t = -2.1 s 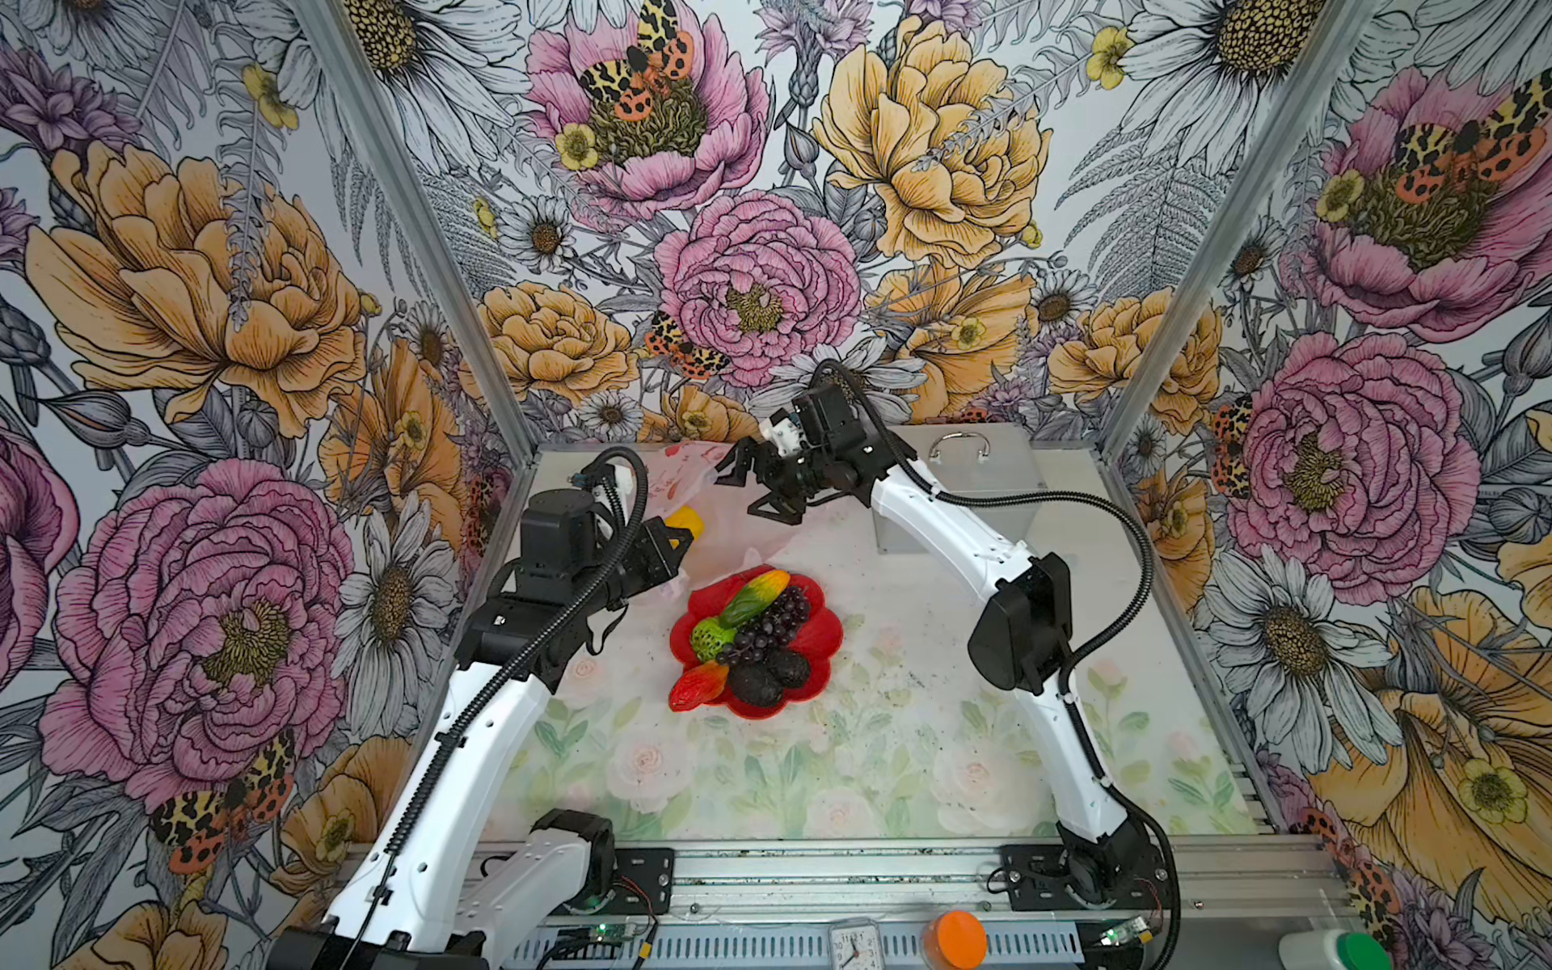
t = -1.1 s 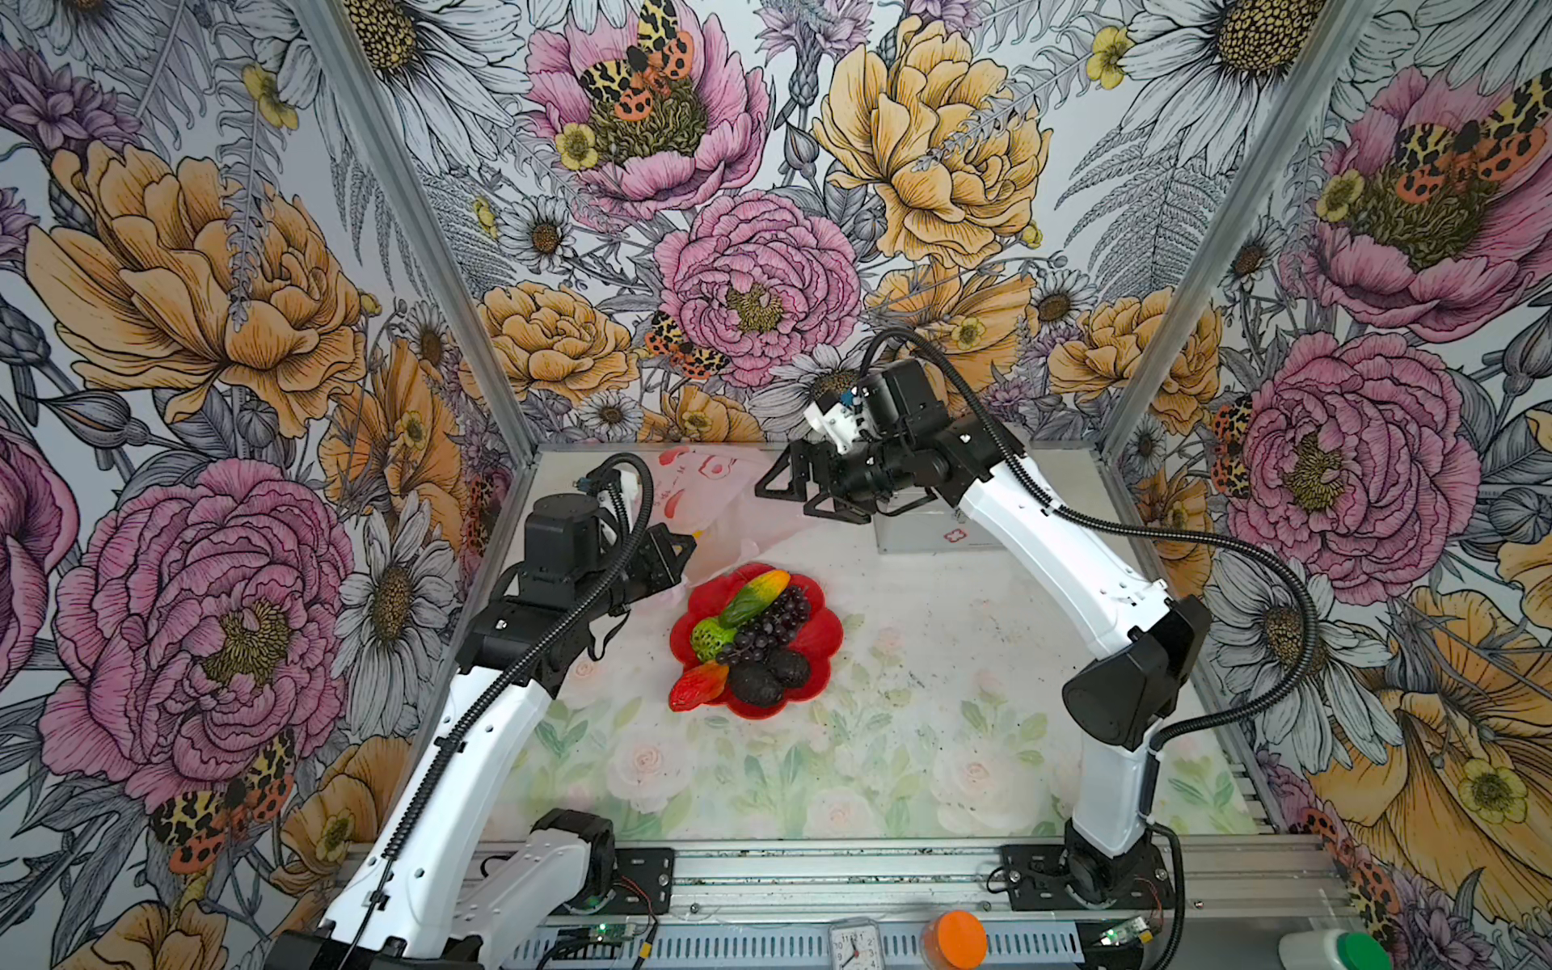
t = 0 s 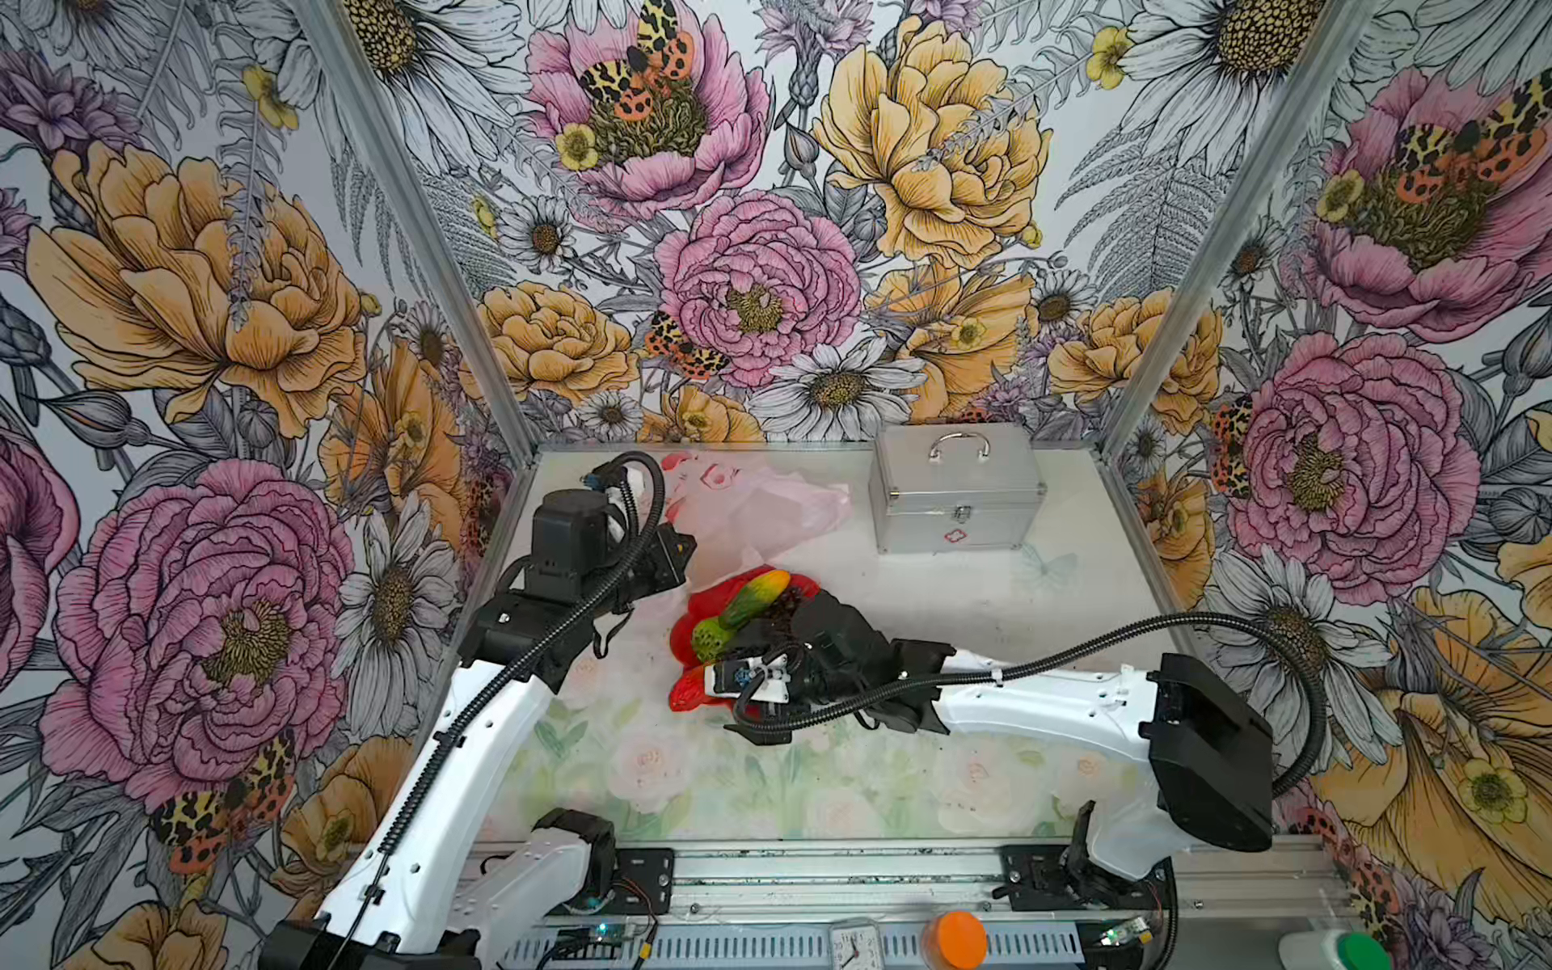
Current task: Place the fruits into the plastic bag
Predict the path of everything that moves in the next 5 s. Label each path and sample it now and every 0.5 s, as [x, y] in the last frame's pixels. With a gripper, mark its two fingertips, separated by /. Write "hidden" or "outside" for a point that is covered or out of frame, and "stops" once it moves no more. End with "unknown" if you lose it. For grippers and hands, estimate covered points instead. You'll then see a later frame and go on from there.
pink plastic bag: [740, 507] [735, 511] [735, 512] [733, 514] [731, 516] [730, 519] [728, 521] [723, 521] [714, 523] stops
red-orange mango: [698, 686] [698, 686] [698, 686] [694, 682] [694, 672] [694, 662] [713, 621] [762, 563] [737, 532] [724, 539] [706, 532]
robot's left gripper: [692, 542]/[693, 542] [685, 540]/[686, 539] [684, 539]/[685, 539] [685, 540]/[686, 540] [686, 542]/[687, 541] [687, 542]/[688, 542] [683, 541]/[684, 540] [684, 534]/[685, 534] [681, 527]/[682, 527] [684, 506]/[685, 505] [690, 480]/[691, 479]
robot's right gripper: [726, 726]/[725, 649] [708, 735]/[703, 663] [692, 729]/[690, 664] [688, 718]/[689, 664] [686, 701]/[689, 666] [687, 679]/[691, 651] [708, 631]/[718, 606] [757, 559]/[773, 545] [729, 520]/[746, 509] [717, 539]/[732, 526] [695, 538]/[708, 522]

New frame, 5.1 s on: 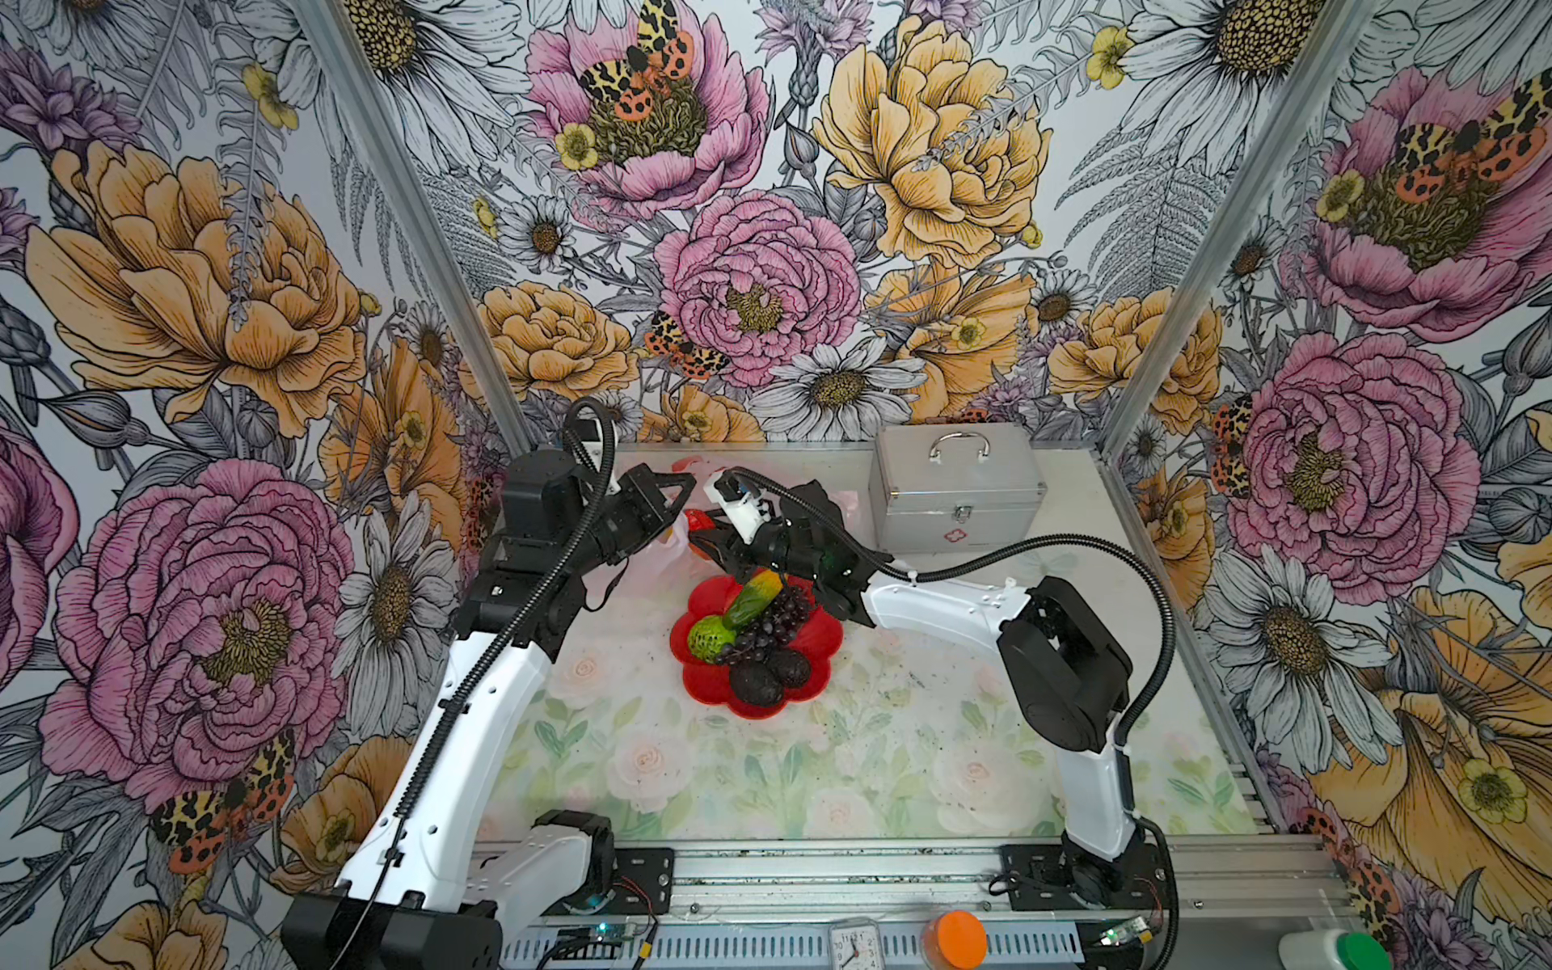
pink plastic bag: [706, 519] [706, 517] [706, 517] [706, 517] [712, 521] [737, 517] [753, 510] [752, 513] stops
red-orange mango: [703, 531] [708, 539] [708, 544] [711, 551] [726, 553] [775, 551] [788, 533] [779, 535] [770, 538] stops
yellow lemon: [698, 541] [693, 541] [690, 541] [690, 541] [707, 536] [760, 528] [764, 517] [759, 517] stops
robot's left gripper: [692, 480]/[693, 479] [685, 499]/[685, 498] [686, 508]/[686, 507] [683, 508]/[684, 507] [676, 514]/[677, 513] [677, 518]/[678, 517] [680, 527]/[680, 526] stops
robot's right gripper: [690, 533]/[703, 517] [694, 517]/[710, 510] [700, 520]/[721, 517] [680, 517]/[724, 510] [710, 484]/[757, 479] [771, 480]/[810, 493] [755, 444]/[790, 468] [725, 421]/[749, 460] [733, 451]/[749, 496] [738, 421]/[748, 461] [772, 543]/[818, 551]

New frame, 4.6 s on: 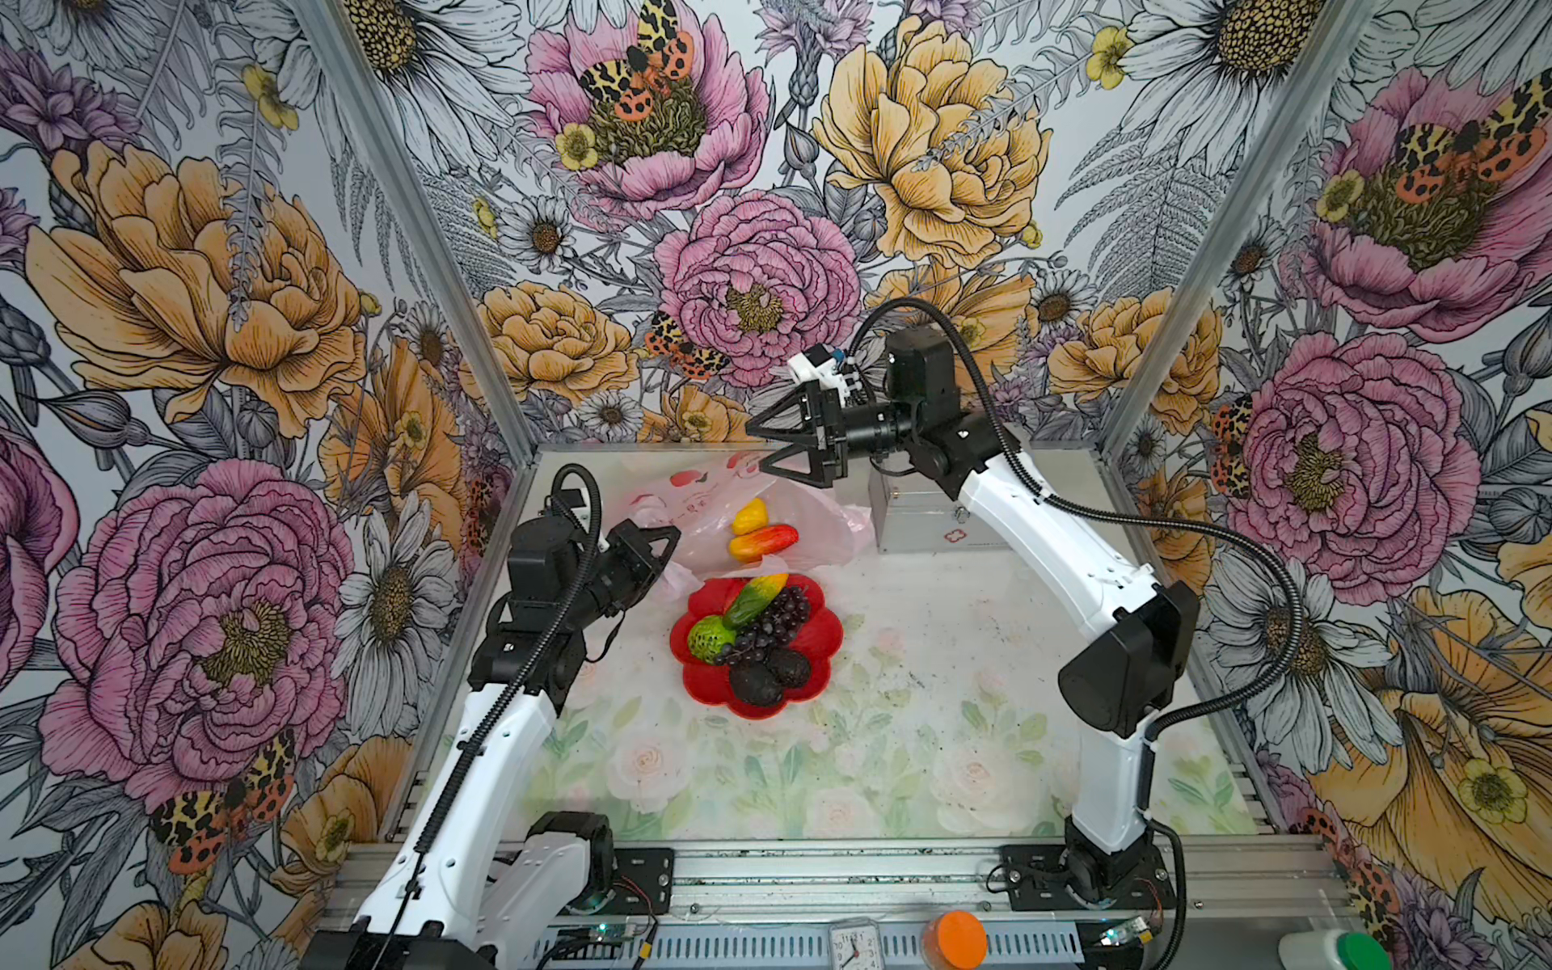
green-yellow papaya: [754, 597] [754, 597] [754, 597] [756, 598] [758, 596] [764, 596] [773, 599] [768, 594] [762, 590] [755, 568] [748, 546]
robot's right gripper: [747, 430]/[760, 466] [770, 598]/[824, 596] [751, 628]/[807, 624] [731, 596]/[789, 603] [738, 585]/[793, 595] [752, 584]/[787, 590] [761, 587]/[783, 590] [763, 609]/[784, 611] [748, 587]/[765, 594] [740, 530]/[756, 545] [730, 534]/[745, 549]

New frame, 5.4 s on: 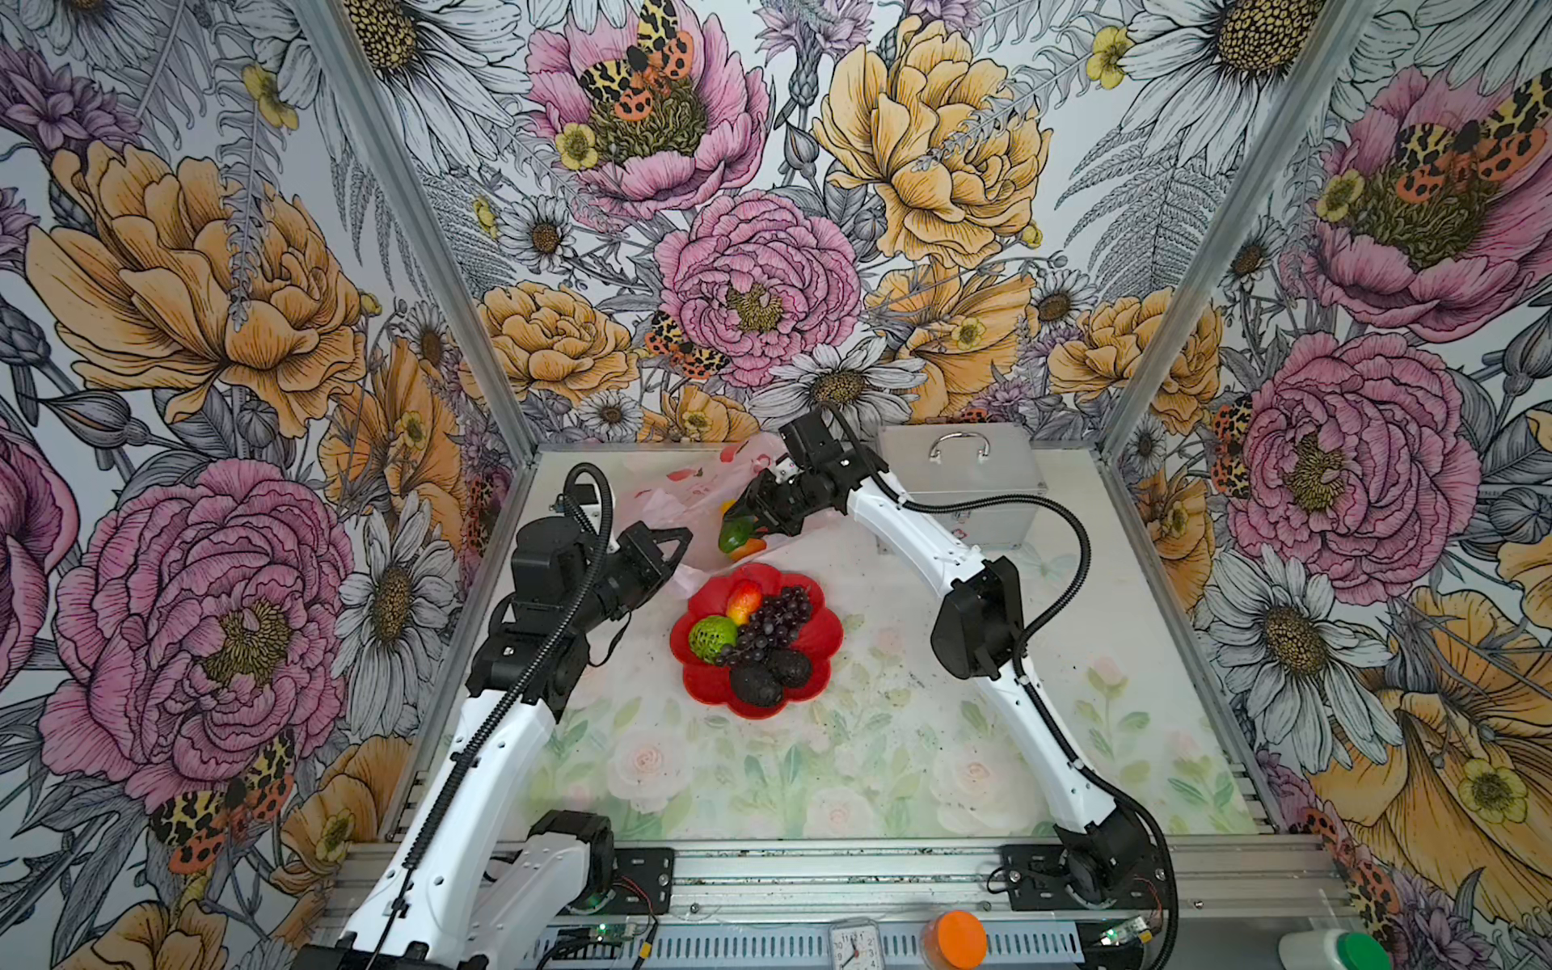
green-yellow papaya: [742, 526] [721, 544] [708, 555] stops
robot's right gripper: [728, 515]/[745, 531] [725, 486]/[763, 523] [722, 463]/[761, 498] [731, 466]/[771, 490] [745, 507]/[798, 477] [793, 525]/[848, 504] [819, 611]/[872, 607] [797, 687]/[840, 677] [779, 676]/[814, 664] stops

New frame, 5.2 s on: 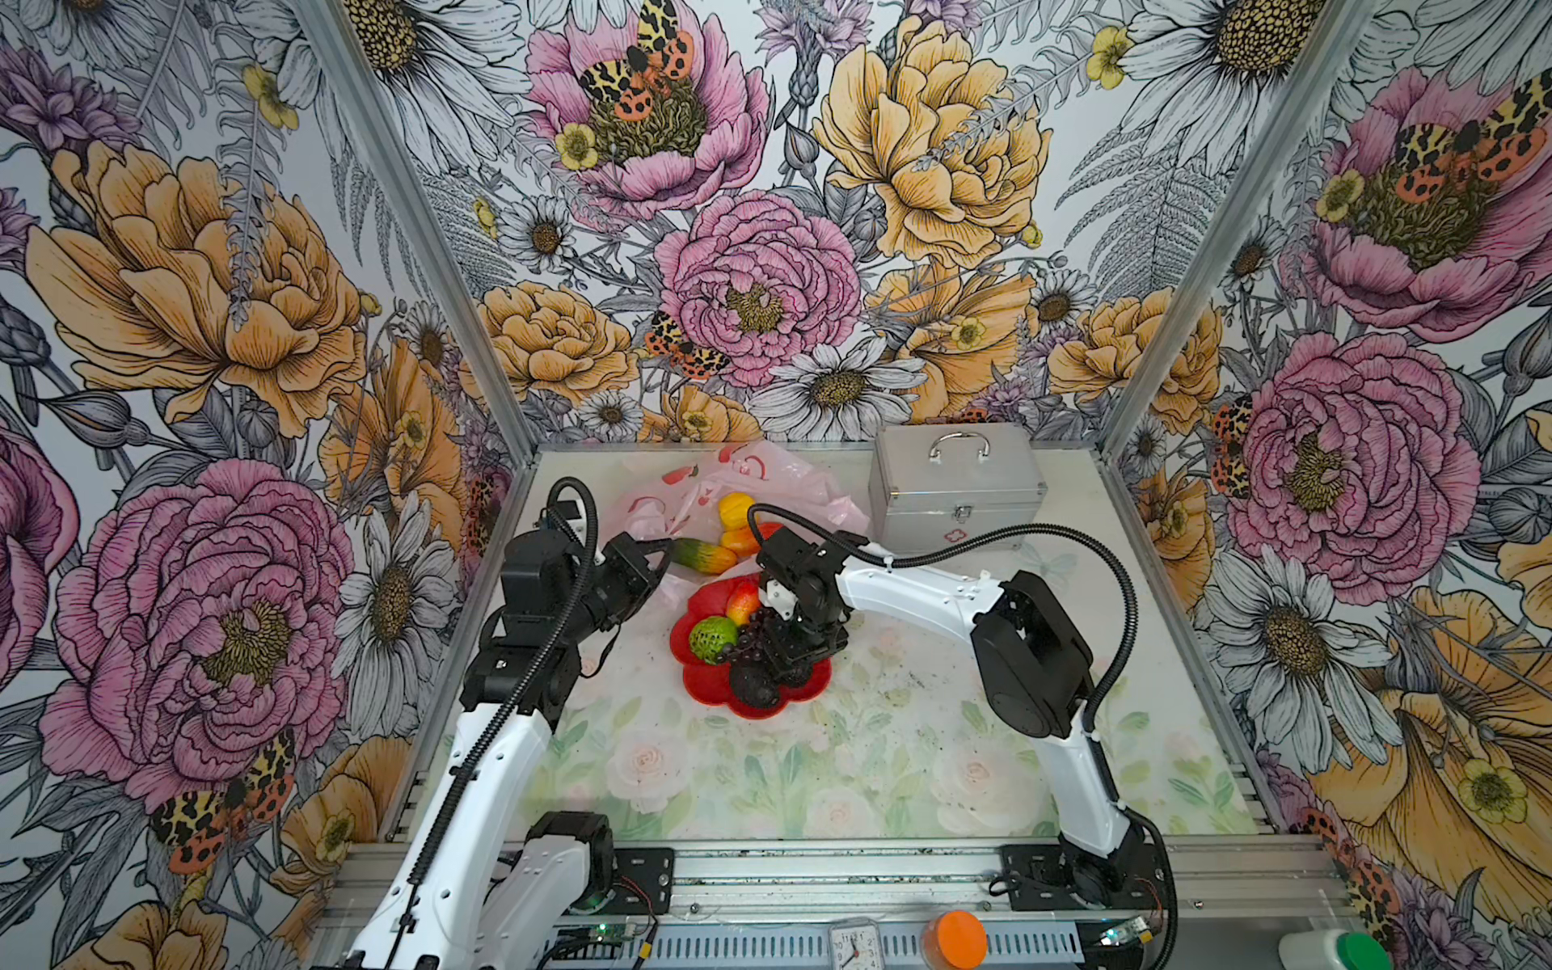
dark avocado: [788, 667] [794, 666] [803, 664] [825, 647] [803, 606] [772, 559] [745, 523] [733, 533] stops
robot's right gripper: [772, 675]/[808, 660] [774, 674]/[804, 661] [790, 672]/[819, 660] [814, 657]/[844, 647] [789, 609]/[820, 605] [759, 531]/[788, 532] [733, 531]/[761, 534] [722, 536]/[749, 540] [719, 538]/[746, 541] [715, 539]/[741, 544] [719, 521]/[752, 531]

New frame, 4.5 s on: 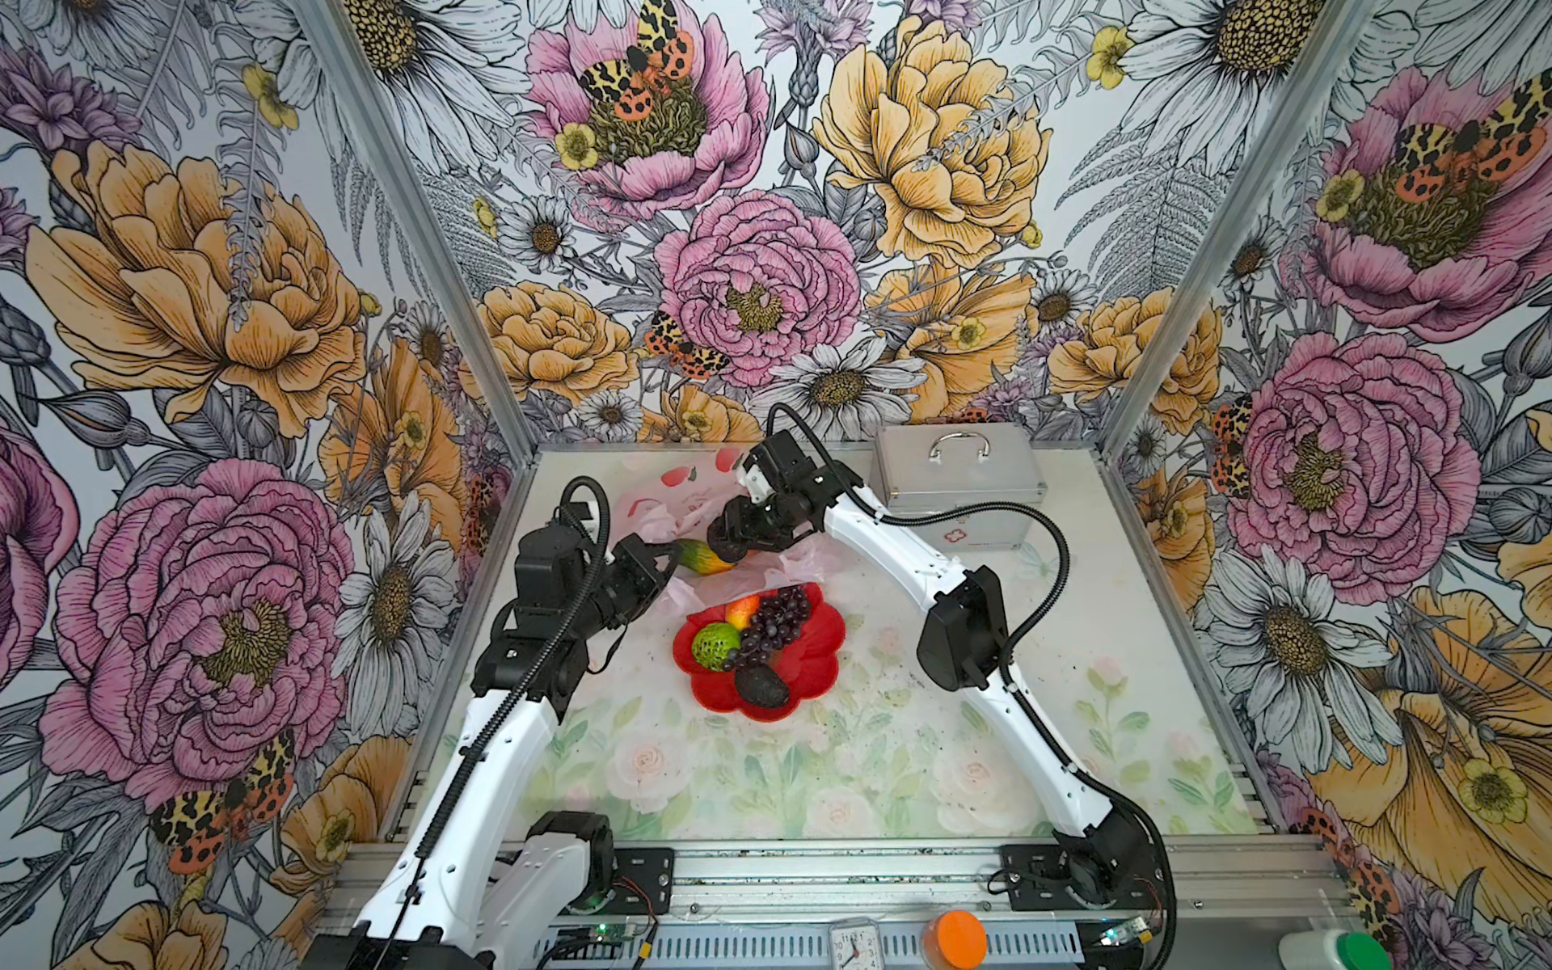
robot's right gripper: [715, 539]/[741, 544] [719, 521]/[752, 531] [725, 518]/[762, 529] [763, 479]/[802, 491] [792, 508]/[830, 519] [780, 653]/[820, 641] [745, 692]/[783, 670] stops

